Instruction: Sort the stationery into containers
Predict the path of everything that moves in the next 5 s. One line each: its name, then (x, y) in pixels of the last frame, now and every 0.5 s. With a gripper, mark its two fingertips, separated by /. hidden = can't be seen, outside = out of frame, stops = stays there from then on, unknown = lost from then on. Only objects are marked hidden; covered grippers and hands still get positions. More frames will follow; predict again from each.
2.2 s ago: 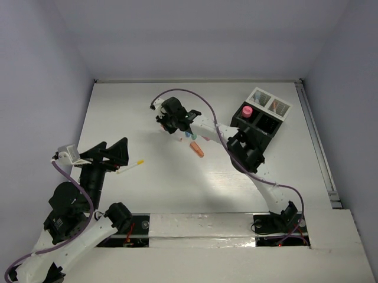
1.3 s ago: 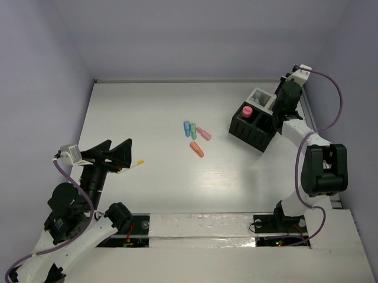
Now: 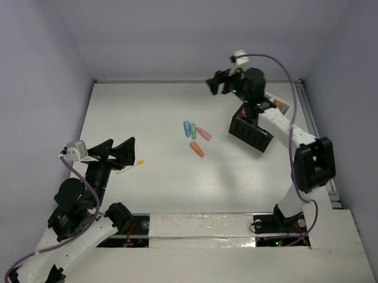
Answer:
white pen with yellow cap: (130, 167) (130, 167) (130, 167) (130, 167) (139, 162) (171, 145) (246, 101) hidden hidden hidden hidden
left gripper: (112, 139)/(133, 137) (104, 140)/(126, 134) (102, 140)/(123, 134) (101, 141)/(122, 135) (101, 141)/(122, 135) (102, 140)/(123, 135) (104, 140)/(126, 136) (107, 140)/(128, 137) (108, 139)/(129, 138) (108, 138)/(129, 137) (108, 136)/(131, 134)
right gripper: (209, 83)/(225, 88) (138, 156)/(149, 155) (131, 168)/(143, 169) (132, 167)/(138, 167) (141, 164)/(142, 160) (172, 148)/(174, 144) (244, 104)/(247, 104) (273, 95)/(277, 96) (275, 96)/(292, 101) (255, 94)/(273, 95) (216, 110)/(227, 109)

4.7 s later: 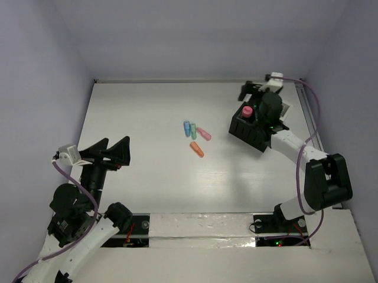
green correction tape: (193, 131) (193, 131) (193, 131) (192, 129) (200, 114) hidden hidden hidden hidden hidden hidden
left gripper: (107, 138)/(129, 136) (110, 135)/(132, 133) (111, 133)/(134, 130) (112, 132)/(135, 130) (113, 131)/(136, 130) (115, 132)/(137, 132) (116, 132)/(139, 133) stops
right gripper: (241, 93)/(255, 90) (200, 122)/(209, 121) (191, 130)/(200, 129) (188, 130)/(195, 129) (198, 115)/(204, 113) (245, 109)/(251, 110) (266, 110)/(277, 114) (250, 102)/(262, 105) (192, 127)/(203, 126) (178, 131)/(186, 129) (191, 125)/(198, 124)

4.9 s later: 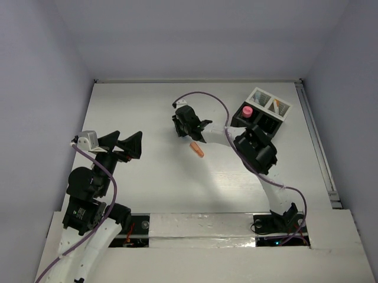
pink correction tape: hidden (204, 135) (204, 135) (204, 135) (204, 135) (204, 135) (202, 134) (199, 133) (199, 133) (199, 133) (214, 117)
right gripper: (178, 131)/(185, 130) (241, 99)/(247, 100) (268, 105)/(275, 107) (266, 101)/(282, 107) (229, 121)/(242, 120) (204, 134)/(212, 130) (201, 134)/(206, 130) (209, 117)/(214, 115) (204, 122)/(212, 119) (195, 133)/(203, 129) (211, 118)/(217, 116)

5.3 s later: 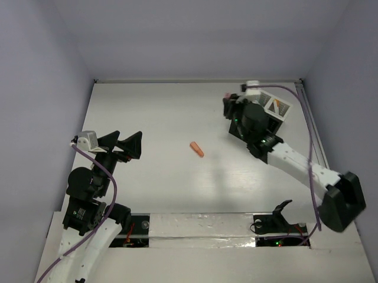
orange correction tape: (197, 149) (197, 149) (197, 149) (197, 149) (197, 149) (197, 149) (196, 150) (196, 150) hidden (268, 120) (264, 127)
right gripper: (225, 105)/(232, 103) (248, 108)/(254, 108) (266, 111)/(275, 114) (247, 112)/(256, 112) (227, 113)/(237, 111) (192, 138)/(202, 134) (191, 146)/(198, 142) (216, 132)/(221, 130) (265, 100)/(272, 102) (268, 110)/(274, 113) (268, 101)/(290, 114)

